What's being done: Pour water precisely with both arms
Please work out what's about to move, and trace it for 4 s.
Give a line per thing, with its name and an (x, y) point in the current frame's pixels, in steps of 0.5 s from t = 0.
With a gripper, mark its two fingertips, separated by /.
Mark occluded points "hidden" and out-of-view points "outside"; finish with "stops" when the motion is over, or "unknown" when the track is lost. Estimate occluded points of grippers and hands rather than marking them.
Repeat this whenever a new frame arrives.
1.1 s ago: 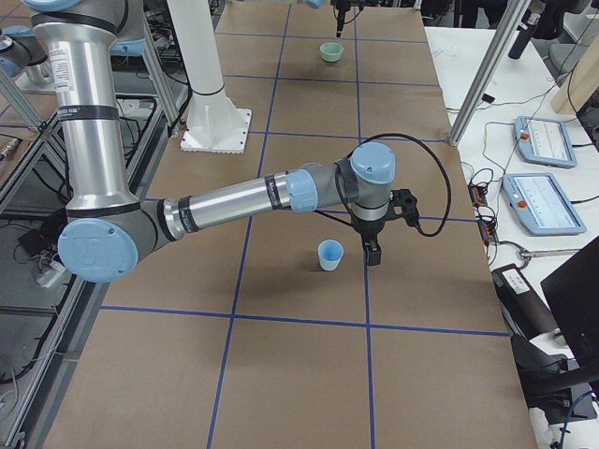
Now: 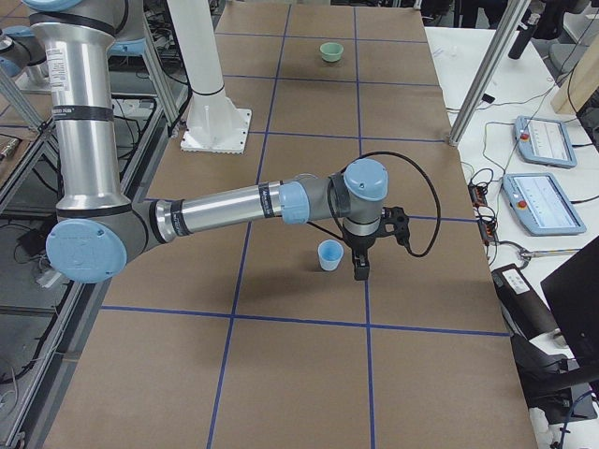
robot's right gripper: (354, 247)/(359, 277) (349, 255)/(352, 285) (348, 257)/(351, 287) (349, 256)/(352, 286) (347, 258)/(350, 289) stops

